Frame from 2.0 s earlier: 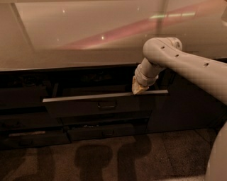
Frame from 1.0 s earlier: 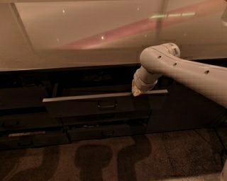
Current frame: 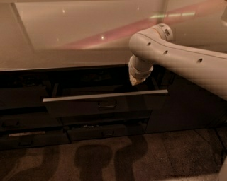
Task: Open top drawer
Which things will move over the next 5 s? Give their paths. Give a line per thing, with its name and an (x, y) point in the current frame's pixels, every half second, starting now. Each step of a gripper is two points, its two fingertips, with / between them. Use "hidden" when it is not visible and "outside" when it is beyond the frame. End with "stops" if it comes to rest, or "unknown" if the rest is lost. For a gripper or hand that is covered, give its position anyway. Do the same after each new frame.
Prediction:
robot gripper: (133, 87)/(135, 86) (134, 87)/(136, 86) (137, 87)/(139, 87) (135, 97)/(138, 96) (134, 106)/(136, 105) (133, 105)/(136, 104) (132, 100)/(134, 100) (131, 96)/(133, 95) (132, 96)/(134, 95) (135, 98)/(137, 97) (137, 100)/(139, 99)

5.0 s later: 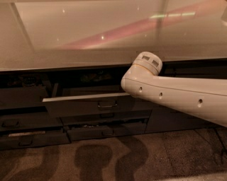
robot gripper: (137, 100)/(139, 99) (139, 96)/(141, 95) (140, 92)/(142, 91) (140, 92)/(142, 91) (143, 93)/(145, 92) (146, 93)/(148, 93) (145, 92)/(148, 92) (146, 92)/(148, 91) (148, 90)/(150, 90) (149, 93)/(151, 92) (151, 94)/(153, 94)

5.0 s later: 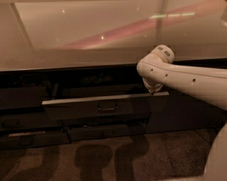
dark gray drawer: (106, 99) (106, 99) (106, 100) (106, 102) (107, 107) (107, 108) (107, 109) (107, 112) (108, 117) (108, 124) (109, 133)
green chip bag: (96, 77) (96, 78) (96, 78) (96, 81) (96, 87) (96, 88) (96, 88) (97, 91) (97, 97) (97, 105) (97, 115)
robot gripper: (151, 94)/(153, 94) (152, 96)/(154, 95) (152, 96)/(154, 95) (147, 100)/(149, 99) (148, 107)/(150, 106) (148, 106)/(150, 106) (148, 106)/(150, 106) (151, 115)/(153, 114) (155, 125)/(158, 124) (160, 137)/(163, 136) (168, 152)/(171, 150)

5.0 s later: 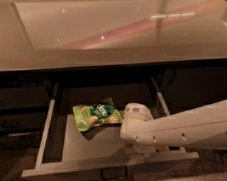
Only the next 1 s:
dark gray drawer: (109, 133) (110, 137) (110, 138)
green chip bag: (97, 115) (97, 120) (97, 122)
robot gripper: (168, 152)/(171, 150) (170, 159)/(173, 157) (175, 161)/(178, 159)

